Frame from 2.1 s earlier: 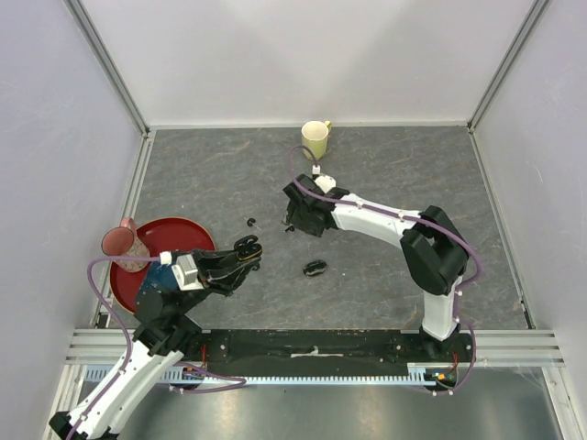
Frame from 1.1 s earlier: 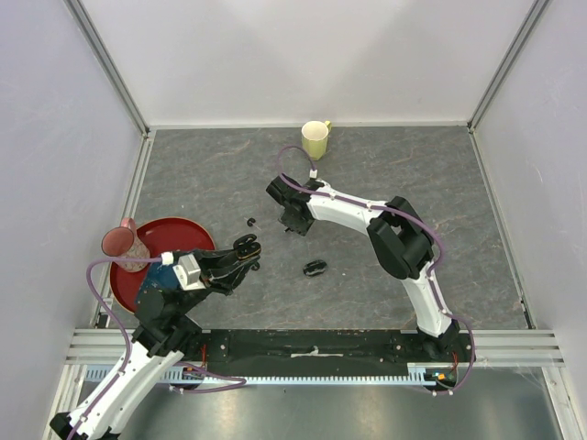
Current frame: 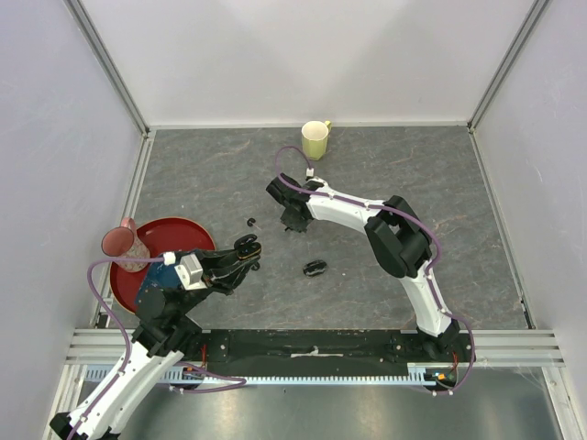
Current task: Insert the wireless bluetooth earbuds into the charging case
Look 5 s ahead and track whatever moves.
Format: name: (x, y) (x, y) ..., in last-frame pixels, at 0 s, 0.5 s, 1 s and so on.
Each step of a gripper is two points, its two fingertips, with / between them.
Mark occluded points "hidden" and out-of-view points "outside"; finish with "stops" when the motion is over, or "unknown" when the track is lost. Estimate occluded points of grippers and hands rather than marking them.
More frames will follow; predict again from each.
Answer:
small black earbud: (288, 229) (299, 234) (312, 237) stops
robot's right gripper: (293, 225)/(296, 227) (308, 233)/(311, 233) (312, 234)/(319, 232) (311, 234)/(327, 233) (317, 208)/(345, 216) (307, 223)/(327, 231) (308, 227)/(322, 232) (309, 230)/(320, 233) stops

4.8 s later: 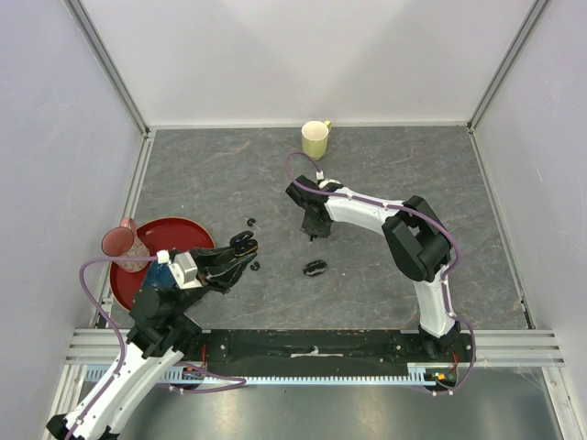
small black earbud: (313, 236) (313, 236) (313, 236) (313, 236) (313, 236) (313, 236) (313, 237) (315, 240) hidden (315, 216) (305, 212)
black gold-rimmed charging case: (244, 244) (244, 244) (244, 244) (245, 244) (246, 244) (246, 244) (246, 244) (246, 244) (248, 243) (250, 242) (256, 240)
robot's left gripper: (251, 244)/(255, 251) (251, 244)/(255, 251) (252, 244)/(256, 251) (252, 244)/(256, 251) (253, 244)/(257, 251) (253, 244)/(257, 251) (253, 245)/(257, 251) (253, 244)/(257, 251) (255, 244)/(259, 251) (257, 243)/(261, 249) (264, 242)/(268, 248)
robot's right gripper: (312, 232)/(320, 235) (311, 234)/(319, 235) (311, 233)/(319, 235) (311, 233)/(320, 235) (312, 233)/(320, 234) (313, 233)/(319, 234) (314, 233)/(318, 234) (314, 233)/(318, 234) (318, 224)/(322, 224) (319, 209)/(322, 210) (310, 203)/(313, 203)

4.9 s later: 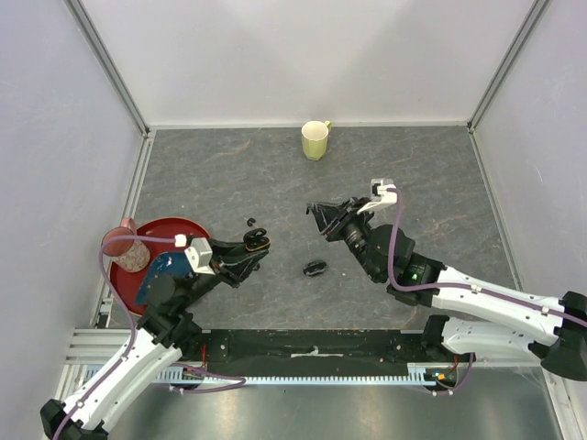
small black earbud: (308, 210) (280, 226) hidden hidden hidden hidden hidden hidden hidden hidden hidden
robot's right gripper: (312, 202)/(315, 202) (281, 219)/(285, 218) (259, 230)/(263, 228) (253, 236)/(257, 234) (253, 235)/(257, 233) (252, 237)/(255, 236) (252, 242)/(256, 240) (248, 242)/(254, 239) (241, 243)/(256, 235) (240, 237)/(261, 227) (254, 222)/(281, 213)

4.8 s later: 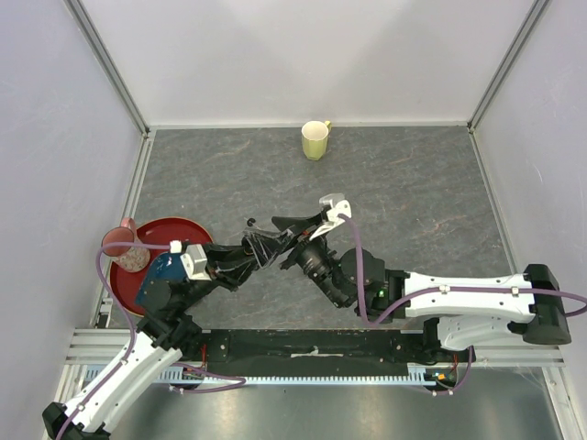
black gold-rimmed charging case: (254, 244) (264, 249) (273, 252) (278, 250) (279, 251) (284, 241) (300, 224) (325, 212) (335, 212) (331, 219) (327, 222)
robot's left gripper: (262, 245)/(265, 251) (269, 252)/(272, 259) (279, 256)/(282, 263) (284, 253)/(285, 260) (284, 253)/(286, 260) (284, 249)/(287, 255) (301, 228)/(304, 231) (331, 213)/(335, 213) (337, 218)/(341, 217) (333, 225)/(337, 224) (329, 227)/(333, 226)
robot's right gripper: (247, 227)/(272, 216) (274, 210)/(302, 206) (275, 223)/(301, 218) (275, 230)/(300, 225) (278, 234)/(302, 228) (283, 235)/(308, 231) (347, 212)/(372, 223) (362, 215)/(387, 229) stops

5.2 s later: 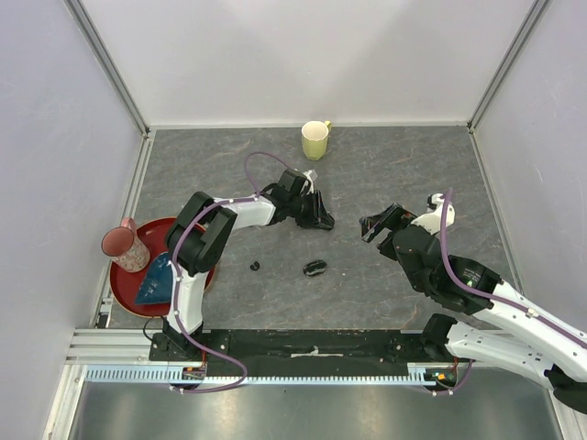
robot's left gripper: (326, 226)/(332, 225) (316, 226)/(331, 224) (297, 211)/(314, 211) (264, 214)/(281, 215) (229, 230)/(252, 231) (227, 233)/(252, 234) (232, 237)/(256, 239) stops
robot's right gripper: (363, 219)/(388, 232) (362, 219)/(387, 232) (356, 223)/(382, 235) (335, 236)/(365, 242) (304, 259)/(332, 264) (304, 257)/(324, 274) (315, 249)/(328, 270) (314, 256)/(325, 274) (313, 258)/(322, 274) (314, 258)/(323, 274) (316, 262)/(322, 273)

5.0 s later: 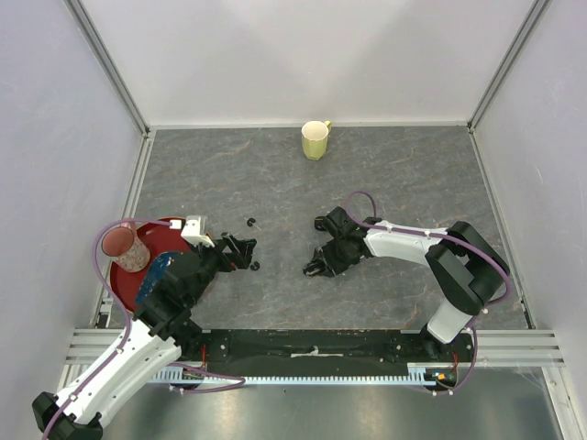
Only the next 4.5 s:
glossy black oval charging case: (315, 268) (315, 259) (315, 240) (312, 231) (309, 228) (307, 228) (307, 228) (307, 228) (305, 228) (302, 228)
robot's left gripper: (229, 240)/(254, 239) (232, 239)/(256, 239) (249, 235)/(270, 240) (271, 229)/(288, 239) (286, 233)/(302, 245) (292, 230)/(309, 240) (298, 229)/(310, 236) (303, 229)/(310, 233) stops
robot's right gripper: (316, 262)/(322, 273) (317, 257)/(323, 268) (322, 228)/(326, 239) (315, 221)/(318, 233) (311, 219)/(314, 231) (309, 222)/(311, 234) stops

